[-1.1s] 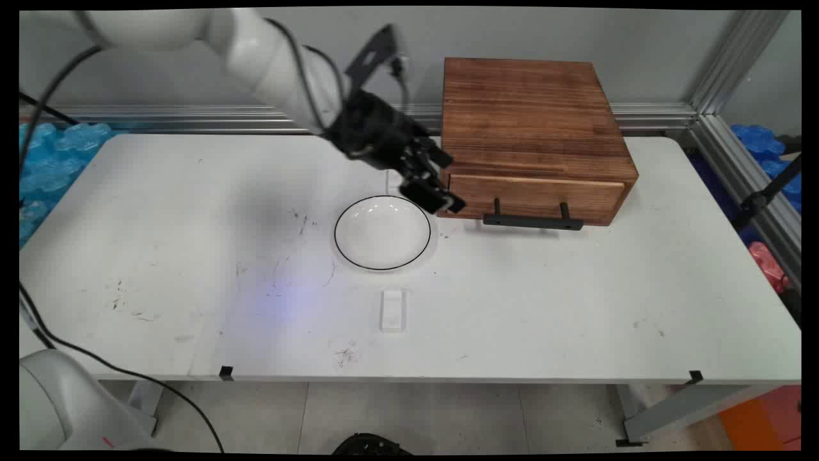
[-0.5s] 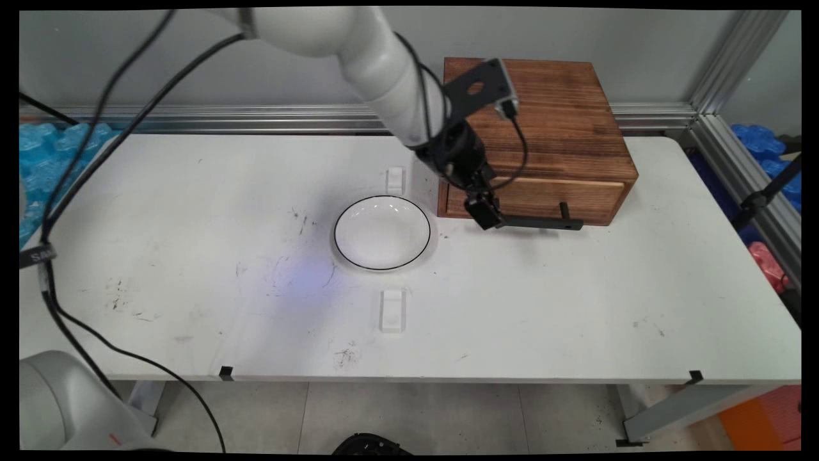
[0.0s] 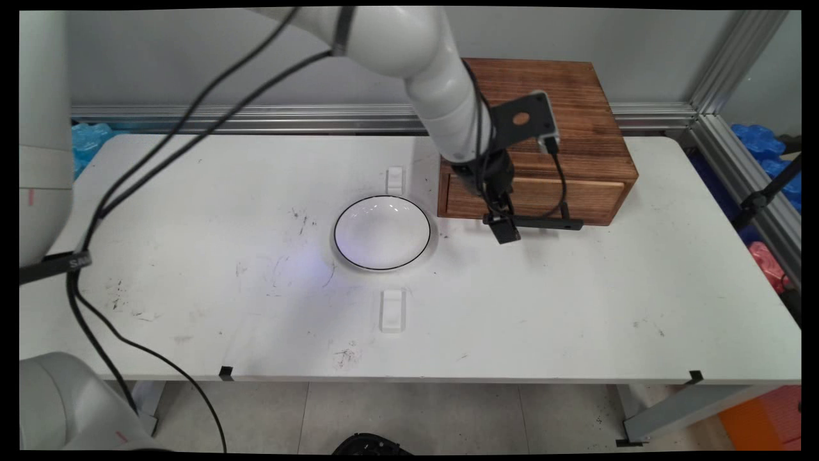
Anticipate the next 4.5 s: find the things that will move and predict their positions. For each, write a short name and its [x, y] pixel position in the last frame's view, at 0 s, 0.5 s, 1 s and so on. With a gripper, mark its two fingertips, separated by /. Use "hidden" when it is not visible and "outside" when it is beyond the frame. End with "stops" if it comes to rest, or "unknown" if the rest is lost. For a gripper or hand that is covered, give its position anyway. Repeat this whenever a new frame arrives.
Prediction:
wooden drawer with black handle: [526, 152] [526, 152] [526, 156] [527, 160] [530, 176] [534, 198] [538, 221] [543, 243] [546, 258] [548, 266]
metal fork: hidden hidden hidden hidden hidden hidden [526, 196] [529, 216] [532, 231] [534, 238]
metal table knife: hidden hidden hidden hidden hidden [528, 216] [532, 241] [536, 264] [540, 281] [541, 289]
black robot gripper: [498, 196]/[504, 232] [506, 211]/[511, 240] [511, 220]/[514, 244] [514, 228]/[515, 244] [516, 247]/[517, 263] [518, 277]/[520, 294] [522, 310]/[523, 327] [526, 341]/[527, 359] [529, 365]/[531, 384] [531, 378]/[532, 397]

